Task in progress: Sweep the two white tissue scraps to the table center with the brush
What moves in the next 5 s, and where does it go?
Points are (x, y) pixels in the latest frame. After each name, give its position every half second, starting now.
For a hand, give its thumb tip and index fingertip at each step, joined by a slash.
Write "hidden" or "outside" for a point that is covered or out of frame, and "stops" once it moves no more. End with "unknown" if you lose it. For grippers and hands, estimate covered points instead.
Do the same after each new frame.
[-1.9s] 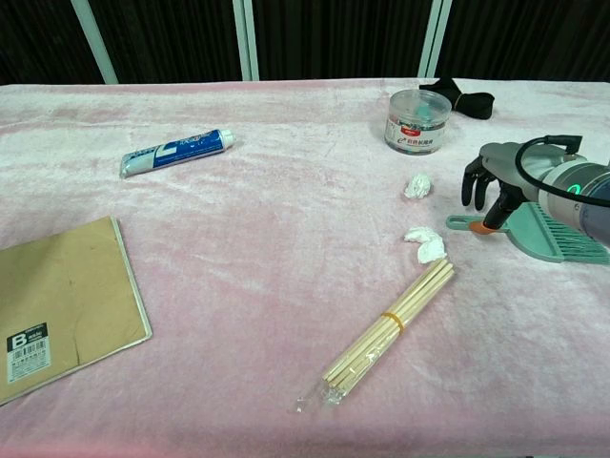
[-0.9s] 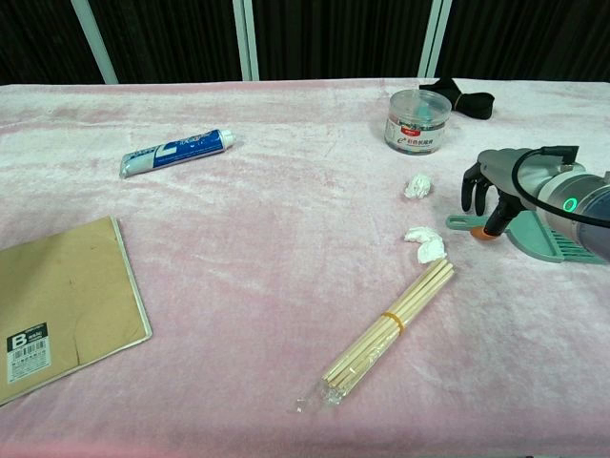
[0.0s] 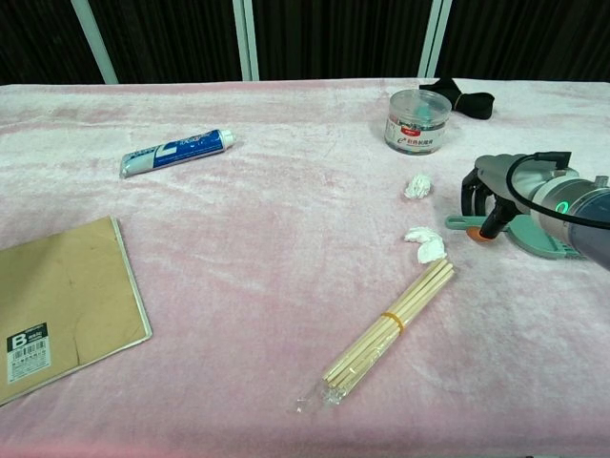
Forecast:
green hand brush: (533, 229) (526, 225) (477, 191) (451, 165) (441, 159) (427, 171) (376, 175) (329, 157) (350, 128) (429, 148) (442, 173)
small white tissue scrap: (417, 187) (417, 187) (417, 187) (417, 187) (417, 187) (417, 187) (392, 194) (357, 202) (332, 207) stops
five-fingered robot hand: (469, 231)/(466, 216) (462, 221)/(460, 207) (428, 164)/(427, 151) (408, 129)/(408, 116) (396, 127)/(396, 113) (379, 142)/(379, 129) (329, 135)/(330, 123) (285, 100)/(286, 87) (307, 71)/(307, 56) (376, 110)/(374, 94) (388, 135)/(387, 120)

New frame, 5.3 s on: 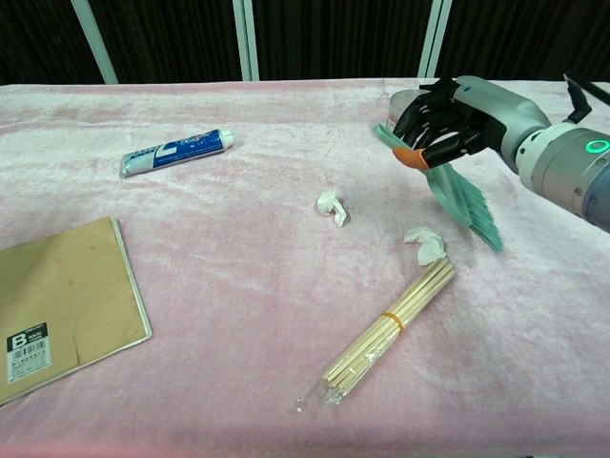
green hand brush: (450, 189) (419, 191) (392, 181) (365, 160) (374, 160) (372, 178) (342, 196) (304, 200) (334, 162) (414, 141) (471, 167)
small white tissue scrap: (332, 207) (332, 207) (332, 207) (332, 207) (332, 207) (332, 207) hidden hidden (300, 207) stops
larger white tissue scrap: (426, 244) (422, 245) (414, 245) (366, 245) (342, 245) (343, 246) (337, 249) (317, 253) (302, 254) stops
five-fingered robot hand: (395, 150)/(395, 135) (373, 147)/(374, 133) (354, 129)/(356, 115) (339, 91)/(342, 78) (346, 96)/(348, 81) (337, 125)/(339, 109) (303, 144)/(305, 128) (264, 144)/(267, 128) (296, 106)/(299, 90) (369, 110)/(369, 93) (416, 168)/(413, 152)

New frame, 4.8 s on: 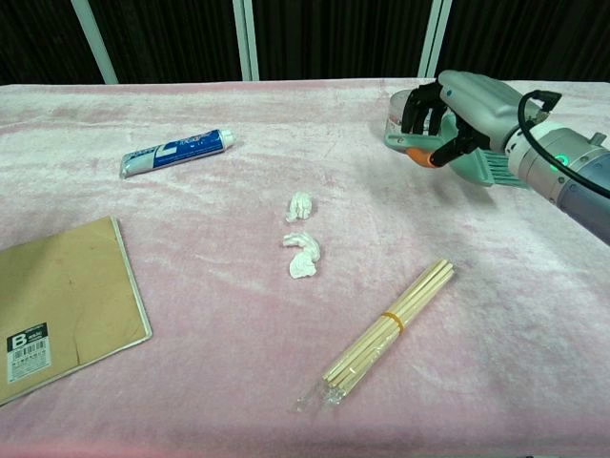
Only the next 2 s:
green hand brush: (464, 153) (482, 189) (487, 201) (486, 207) (486, 207)
five-fingered robot hand: (408, 150)/(405, 133) (429, 195)/(425, 180) (432, 209)/(426, 195) (444, 201)/(427, 157) (489, 159)/(471, 97)

